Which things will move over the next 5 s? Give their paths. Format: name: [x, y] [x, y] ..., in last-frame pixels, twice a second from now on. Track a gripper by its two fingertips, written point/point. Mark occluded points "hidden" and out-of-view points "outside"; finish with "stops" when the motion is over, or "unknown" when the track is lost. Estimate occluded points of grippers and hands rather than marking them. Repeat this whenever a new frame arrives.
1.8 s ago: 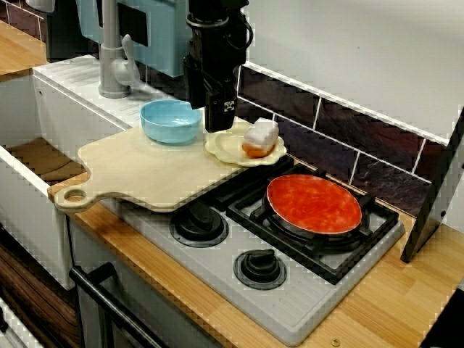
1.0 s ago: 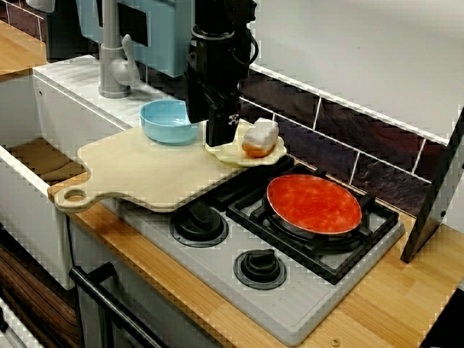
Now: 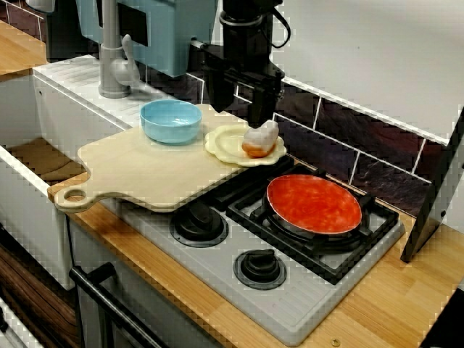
salmon sushi toy: [260, 138] [260, 138] [266, 138] [268, 140] [262, 139] [262, 133] [272, 125] [281, 117] [295, 124] [315, 147] [331, 180]
pale yellow scalloped plate: [245, 144] [245, 144] [247, 145] [252, 144] stops
black robot gripper: [220, 109]/[256, 126] [239, 123]/[275, 138] [244, 134]/[280, 150] [246, 141]/[277, 155] [242, 142]/[268, 153] [242, 136]/[266, 146] [250, 129]/[271, 138] [258, 121]/[277, 128] [272, 127]/[289, 133] [291, 149]/[308, 157] [307, 179]/[323, 190]

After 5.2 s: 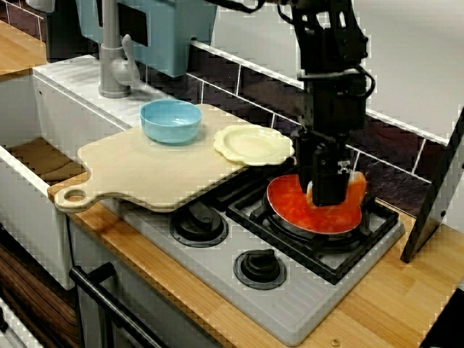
salmon sushi toy: [336, 193] [337, 202] [329, 207] [323, 209] stops
black robot gripper: [312, 191]/[328, 204] [314, 199]/[330, 212] [309, 190]/[332, 204] [296, 181]/[318, 195] [285, 167]/[307, 180] [269, 133]/[292, 146] [224, 90]/[244, 104] [174, 100]/[193, 118] [150, 91]/[174, 106] [153, 87]/[176, 101] [166, 97]/[180, 115]

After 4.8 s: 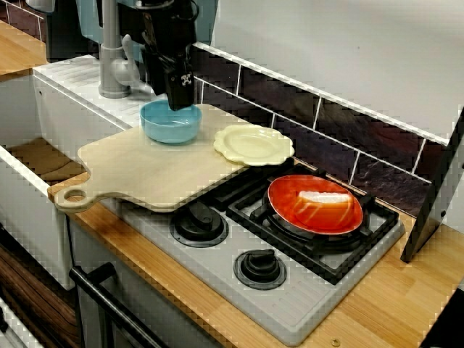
light blue bowl: [171, 121] [171, 121] [171, 121] [171, 121] [182, 130] [186, 138] [182, 144] [169, 150] [153, 154] [148, 155] [148, 155]
black robot gripper: [162, 93]/[181, 108] [172, 104]/[179, 125] [173, 122]/[174, 146] [176, 135]/[175, 162] [188, 148]/[186, 177] [190, 151]/[188, 181] [178, 149]/[178, 179] [154, 149]/[153, 179] [128, 146]/[125, 176] [118, 137]/[119, 165] [124, 121]/[133, 146]

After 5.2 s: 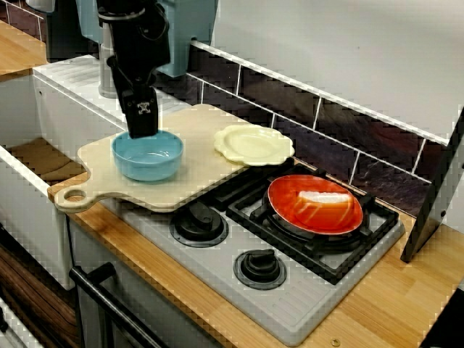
light blue bowl: [148, 155] [148, 155] [148, 155] [147, 155] [144, 153] [133, 146] [130, 135] [121, 126] [104, 123] hidden hidden
black robot gripper: [131, 112]/[144, 136] [128, 118]/[144, 141] [124, 124]/[144, 145] [119, 129]/[141, 150] [107, 131]/[128, 151] [99, 119]/[122, 136] [95, 110]/[117, 126] [87, 102]/[110, 117] [77, 96]/[100, 109] [78, 94]/[100, 107] [85, 90]/[106, 102]

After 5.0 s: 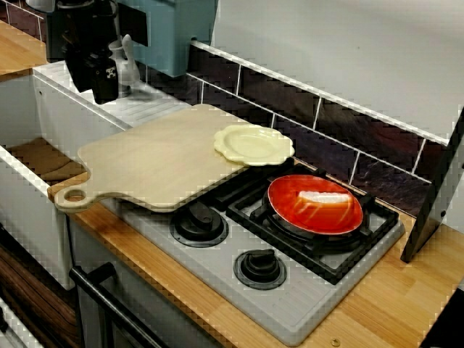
black robot gripper: [85, 90]/[106, 102] [115, 88]/[134, 102] [163, 96]/[180, 111] [211, 100]/[227, 117] [240, 112]/[257, 132] [264, 127]/[282, 149] [288, 143]/[306, 167] [304, 159]/[323, 187] [314, 177]/[333, 208] [318, 185]/[337, 217] [316, 188]/[334, 219]

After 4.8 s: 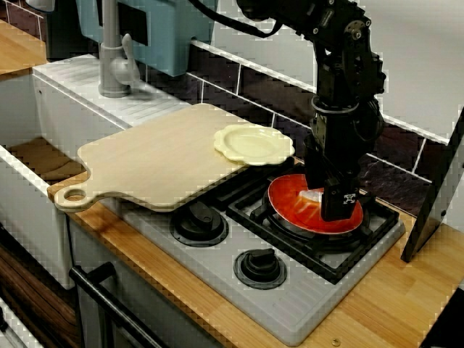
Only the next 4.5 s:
salmon sushi toy: [323, 209] [323, 209] [323, 209] [323, 209] [323, 209] [326, 210] [312, 188] [283, 154] [246, 118] [216, 89]
black robot gripper: [317, 187]/[336, 219] [316, 188]/[331, 220] [315, 189]/[330, 220] [315, 189]/[330, 220] [319, 190]/[334, 225] [327, 197]/[340, 226] [316, 176]/[329, 199] [286, 143]/[301, 163] [246, 107]/[262, 123] [215, 78]/[232, 92]

